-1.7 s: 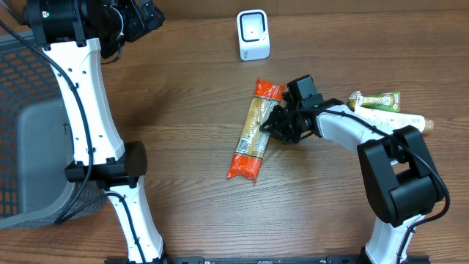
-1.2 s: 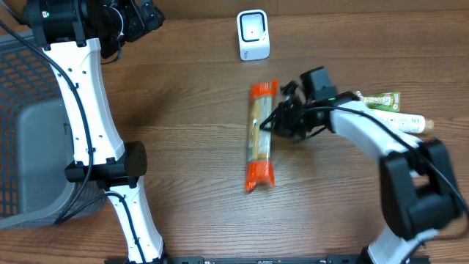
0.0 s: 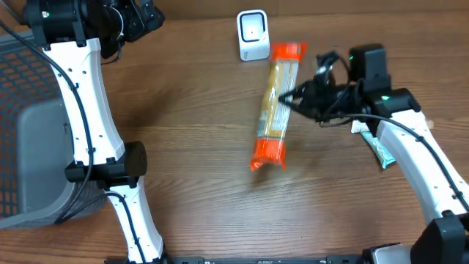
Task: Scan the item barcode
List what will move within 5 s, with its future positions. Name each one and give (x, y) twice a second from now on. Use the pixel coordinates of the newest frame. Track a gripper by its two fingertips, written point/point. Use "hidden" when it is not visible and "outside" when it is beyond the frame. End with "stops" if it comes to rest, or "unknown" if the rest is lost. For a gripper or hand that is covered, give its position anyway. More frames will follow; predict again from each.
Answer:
orange spaghetti packet: (278, 106) (277, 117) (277, 128) (271, 136) (259, 139) (261, 142) (262, 144) (255, 144) (256, 121) (259, 90) (278, 60)
right gripper: (279, 98)/(284, 103) (274, 107)/(280, 112) (268, 116)/(276, 120) (263, 123)/(272, 127) (259, 126)/(266, 129) (264, 130)/(270, 131) (250, 141)/(263, 139) (247, 139)/(258, 138) (250, 115)/(262, 116) (254, 85)/(270, 88) (271, 56)/(288, 59)

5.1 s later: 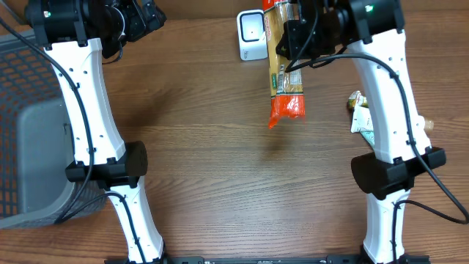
orange spaghetti packet: (284, 54) (274, 22) (262, 10) (245, 2) (241, 10) (240, 7) (239, 2) (233, 15) (326, 49) (386, 84) (393, 110)
right gripper: (276, 50)/(293, 53) (265, 23)/(283, 25) (256, 9)/(265, 16) (243, 1)/(245, 9) (240, 5)/(241, 16) (240, 3)/(241, 14) (239, 0)/(240, 9) (232, 7)/(232, 21) (322, 33)/(334, 47) (387, 67)/(400, 80) (415, 85)/(424, 96)

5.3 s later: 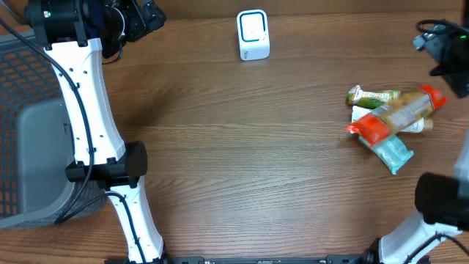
left gripper: (149, 7)/(136, 9) (149, 7)/(136, 9) (149, 7)/(136, 9) (149, 7)/(136, 9) (149, 7)/(136, 9) (149, 7)/(136, 9) (149, 7)/(136, 9) (152, 7)/(137, 9) (163, 16)/(144, 17) (210, 61)/(171, 59) (170, 90)/(123, 94)
right gripper: (432, 73)/(447, 82) (420, 65)/(446, 62) (424, 68)/(457, 70) (423, 80)/(462, 89) (406, 89)/(452, 100) (385, 114)/(426, 122) (364, 139)/(400, 144) (360, 144)/(395, 149) stops

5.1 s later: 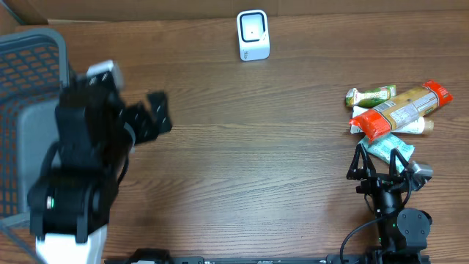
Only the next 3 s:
left gripper: (158, 95)/(110, 101) (123, 111)/(73, 132) (145, 134)/(99, 148) (157, 143)/(112, 155) (164, 149)/(119, 159) stops

